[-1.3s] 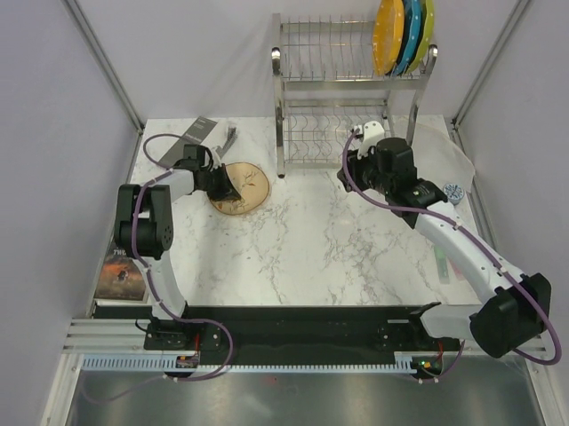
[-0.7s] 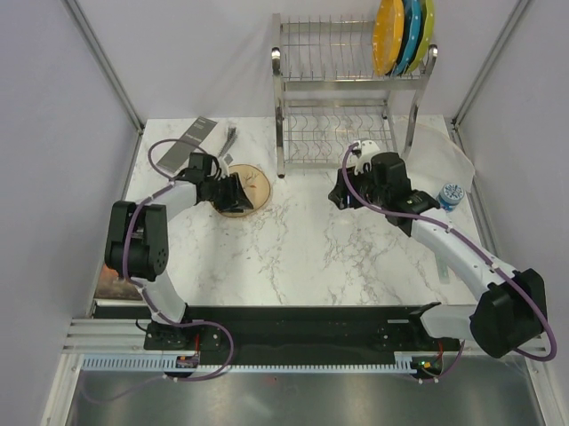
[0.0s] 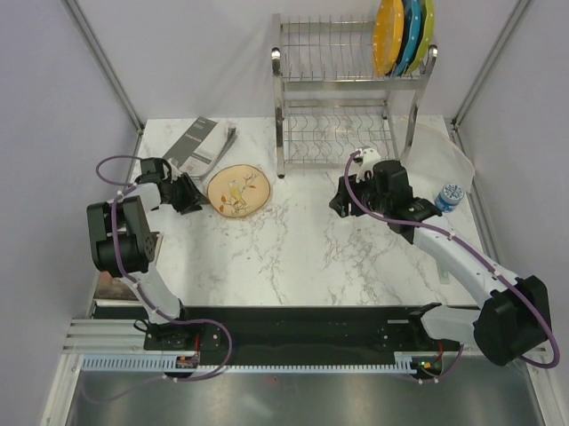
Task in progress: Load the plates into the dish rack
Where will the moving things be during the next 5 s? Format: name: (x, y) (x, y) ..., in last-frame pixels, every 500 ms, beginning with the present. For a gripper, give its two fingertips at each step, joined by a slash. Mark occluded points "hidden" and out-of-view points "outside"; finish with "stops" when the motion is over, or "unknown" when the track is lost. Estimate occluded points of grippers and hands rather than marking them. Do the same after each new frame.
beige plate with bird pattern: (239, 191) (243, 189) (243, 189) (243, 189) (253, 200) (266, 213) (288, 230) (294, 233) (296, 236) (308, 207) (344, 116)
robot's left gripper: (202, 206)/(209, 201) (205, 202)/(210, 197) (203, 202)/(209, 195) (209, 197)/(215, 190) (229, 193)/(229, 193) (237, 215)/(237, 215) (268, 234)/(268, 234) (269, 231)/(269, 231) (273, 228)/(273, 228) (251, 206)/(256, 200) (238, 193)/(245, 190)
robot's right gripper: (331, 204)/(346, 199) (331, 205)/(347, 199) (330, 208)/(346, 202) (331, 208)/(346, 203) (332, 209)/(348, 205) (323, 224)/(336, 229) (307, 219)/(316, 227) (307, 222)/(314, 227) (311, 229)/(312, 230) (328, 213)/(328, 213) (372, 108)/(372, 108)

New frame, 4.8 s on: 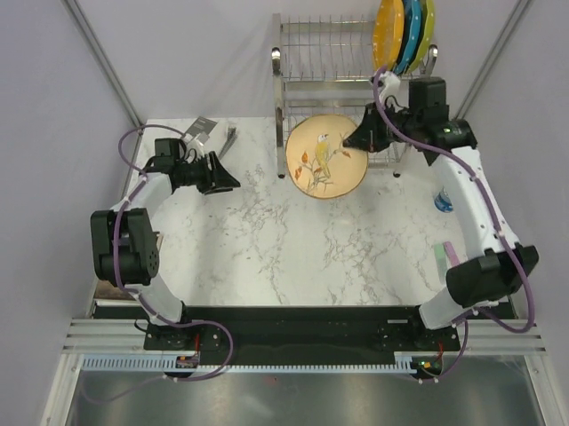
beige plate with bird pattern: (326, 156) (372, 52) (370, 29) hidden hidden hidden hidden hidden hidden (380, 36) (380, 36)
robot's left gripper: (233, 188)/(240, 185) (237, 198)/(244, 194) (245, 212)/(251, 209) (244, 207)/(251, 206) (243, 205)/(250, 204) (244, 208)/(251, 207) (244, 211)/(251, 209) (244, 210)/(251, 209) (244, 211)/(251, 209) (243, 210)/(251, 209) (229, 171)/(247, 177)
robot's right gripper: (348, 143)/(348, 143) (408, 56)/(408, 56) (394, 12)/(394, 12) (399, 18)/(399, 18) (386, 27)/(386, 27) (397, 16)/(397, 16) (399, 22)/(399, 22) (390, 31)/(390, 31) (383, 30)/(395, 30) (371, 26)/(395, 22) (394, 74)/(443, 67)

